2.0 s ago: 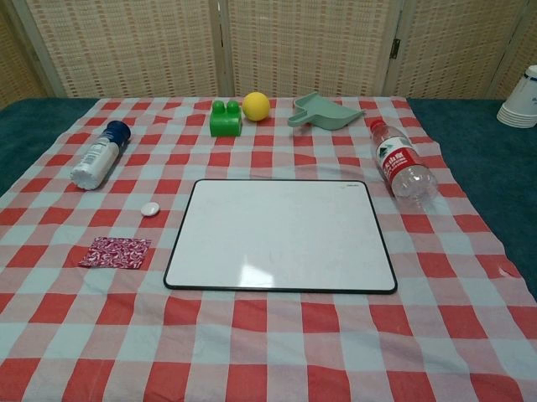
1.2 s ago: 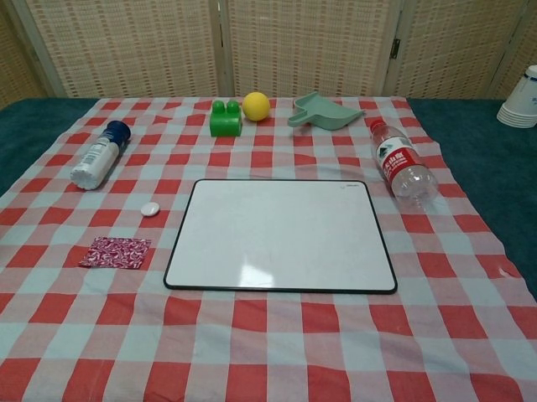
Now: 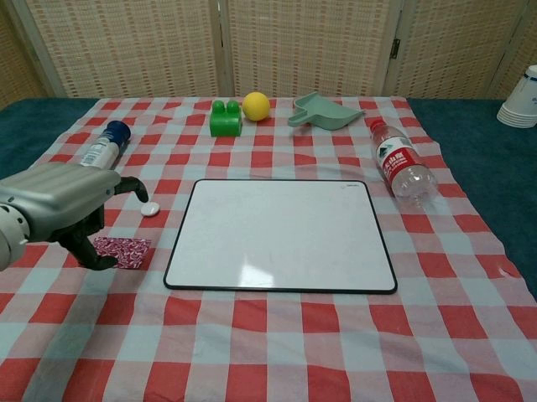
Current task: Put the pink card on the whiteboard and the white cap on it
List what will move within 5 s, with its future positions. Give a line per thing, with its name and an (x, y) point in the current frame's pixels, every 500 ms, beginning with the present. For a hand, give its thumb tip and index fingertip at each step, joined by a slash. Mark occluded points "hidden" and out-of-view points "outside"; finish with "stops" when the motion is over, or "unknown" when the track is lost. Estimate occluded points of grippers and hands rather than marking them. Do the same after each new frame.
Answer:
pink patterned card: (116, 253) (116, 253) (116, 253) (116, 253) (116, 253) (114, 254) (141, 232) (211, 216) (252, 215) (262, 220) (263, 221)
silver and black robot hand: (116, 261)/(145, 200) (117, 268)/(142, 215) (113, 272)/(134, 229) (112, 276)/(134, 234) (107, 273)/(128, 234) (105, 271)/(123, 237) (129, 248)/(148, 216) (200, 233)/(215, 200) (240, 228)/(253, 194) (246, 225)/(260, 186) (176, 204)/(190, 172)

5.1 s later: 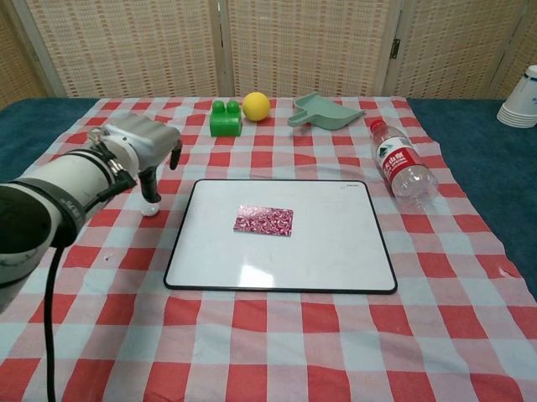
small round white cap: (150, 209) (150, 209) (150, 209) (150, 209) (150, 209) (150, 209) (150, 205) (193, 203) (245, 204) (266, 213) (269, 216)
silver and black robot hand: (158, 199)/(173, 168) (145, 213)/(160, 184) (143, 219)/(158, 193) (143, 221)/(157, 195) (142, 222)/(155, 198) (143, 220)/(154, 200) (146, 215)/(154, 198) (188, 214)/(195, 196) (239, 216)/(248, 195) (260, 223)/(269, 204) (262, 225)/(271, 205)

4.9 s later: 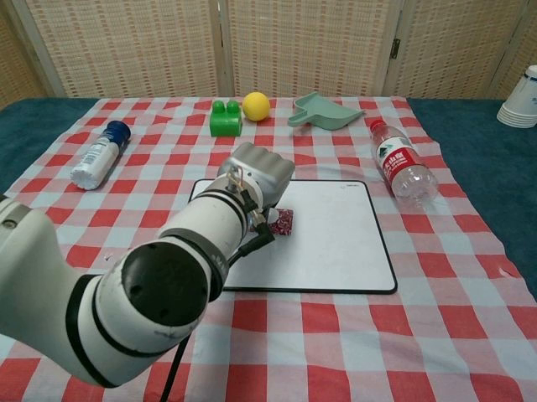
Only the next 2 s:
silver and black robot hand: (263, 225)/(272, 206) (259, 226)/(268, 203) (234, 205)/(242, 181) (142, 213)/(158, 151) (44, 249)/(65, 146)

